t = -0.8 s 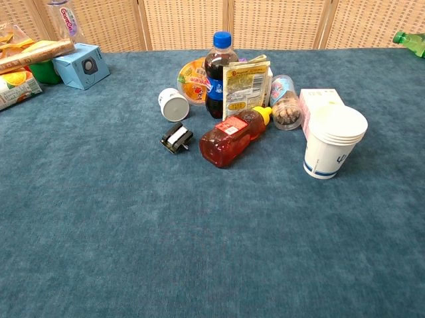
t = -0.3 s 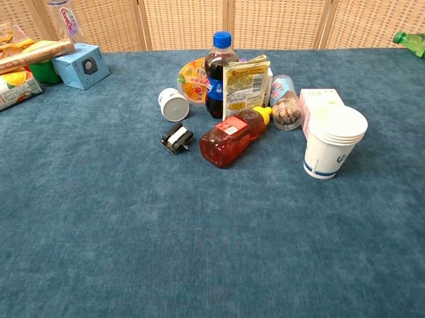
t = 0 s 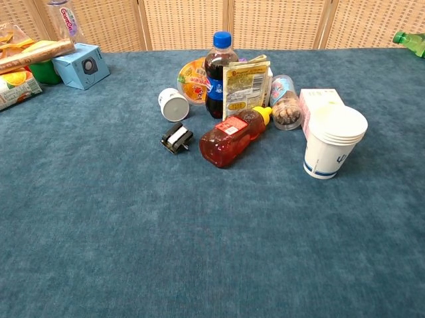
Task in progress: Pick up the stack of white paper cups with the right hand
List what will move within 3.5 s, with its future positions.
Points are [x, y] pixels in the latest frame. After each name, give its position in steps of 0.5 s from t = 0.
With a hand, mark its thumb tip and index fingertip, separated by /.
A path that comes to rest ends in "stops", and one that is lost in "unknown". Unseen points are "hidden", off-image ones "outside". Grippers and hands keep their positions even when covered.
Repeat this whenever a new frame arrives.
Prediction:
stack of white paper cups: [334, 140] [334, 140] [334, 140] [334, 140] [334, 140] [344, 133] [358, 100] [364, 74]
five-fingered robot hand: outside outside [372, 158]/[346, 78] [346, 160]/[324, 84] [326, 160]/[309, 82] [330, 150]/[320, 100] [340, 118]/[333, 76] [345, 95]/[337, 48]

